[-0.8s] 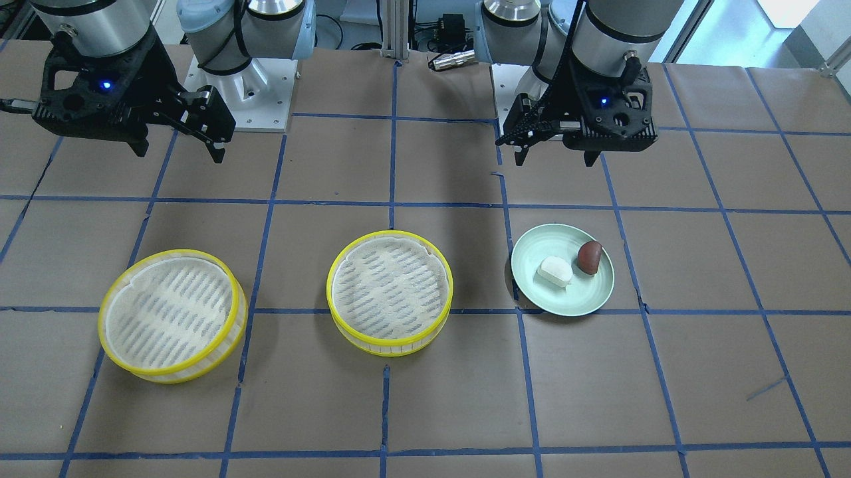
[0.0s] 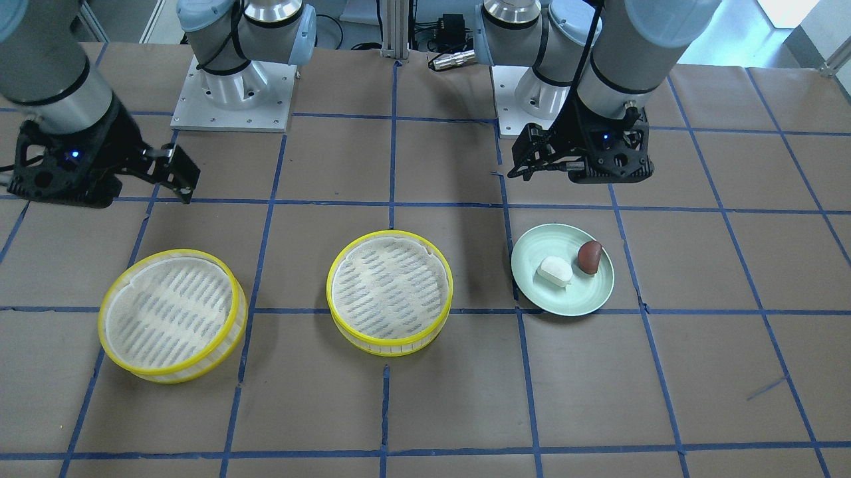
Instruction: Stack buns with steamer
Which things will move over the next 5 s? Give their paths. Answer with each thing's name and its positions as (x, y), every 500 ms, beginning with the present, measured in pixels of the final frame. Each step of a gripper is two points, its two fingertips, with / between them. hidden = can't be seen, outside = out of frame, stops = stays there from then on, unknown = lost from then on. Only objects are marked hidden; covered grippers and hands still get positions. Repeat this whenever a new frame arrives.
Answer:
yellow-rimmed steamer tray: (173, 316) (173, 316) (173, 316) (172, 316) (171, 315) (169, 315) (161, 317) (182, 316) (209, 315) (284, 306) (369, 286)
white bun: (555, 272) hidden hidden hidden hidden (478, 266) (420, 267) (408, 276) (407, 288) hidden hidden
robot's left gripper: (584, 175)/(527, 177) (572, 231)/(522, 234) (575, 267)/(531, 272) (567, 271)/(539, 274) (559, 278)/(552, 279) (478, 274)/(473, 276) (419, 273)/(409, 280) (429, 263)/(394, 285) (455, 269)/(412, 287) (557, 269)/(510, 273) (609, 255)/(561, 252)
robot's right gripper: (190, 197)/(125, 191) (143, 276)/(84, 272) (131, 300)/(78, 298) (134, 303)/(93, 302) (117, 303)/(109, 303) (104, 308)/(99, 308) (95, 309)/(90, 309) (104, 302)/(99, 301) (123, 299)/(118, 298) (220, 285)/(216, 284) (312, 256)/(308, 254)

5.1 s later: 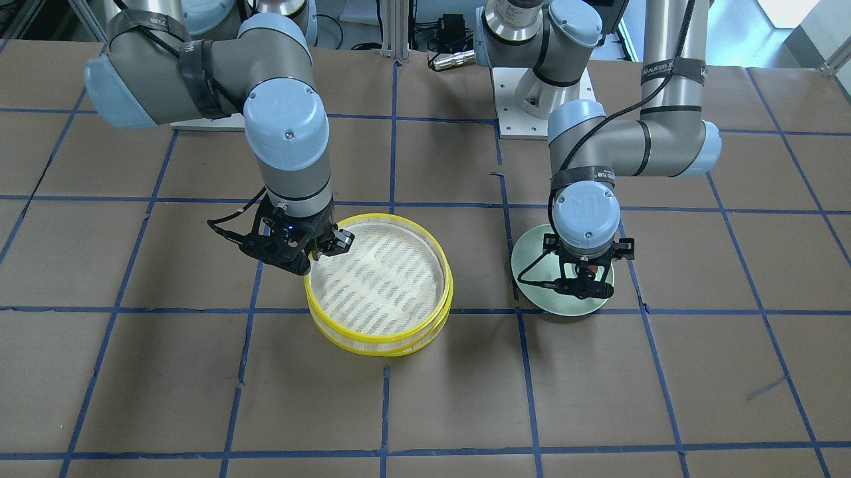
brown bun: hidden hidden hidden hidden hidden (519, 267) (450, 249) (394, 234) (403, 236) (412, 238) (416, 240)
robot's left gripper: (612, 255)/(564, 252) (610, 257)/(566, 251) (599, 260)/(571, 257) (578, 263)/(575, 263) (547, 270)/(544, 270) (528, 272)/(525, 273) (456, 259)/(454, 261) (402, 239)/(392, 252) (415, 229)/(388, 264) (416, 230)/(389, 264) (487, 251)/(448, 272)
robot's right gripper: (316, 254)/(312, 252) (323, 252)/(319, 251) (334, 249)/(330, 248) (335, 249)/(331, 248) (335, 251)/(327, 248) (325, 256)/(294, 248) (259, 193)/(195, 184) (245, 148)/(176, 144) (239, 148)/(169, 144) (228, 150)/(157, 146) (234, 151)/(164, 148)

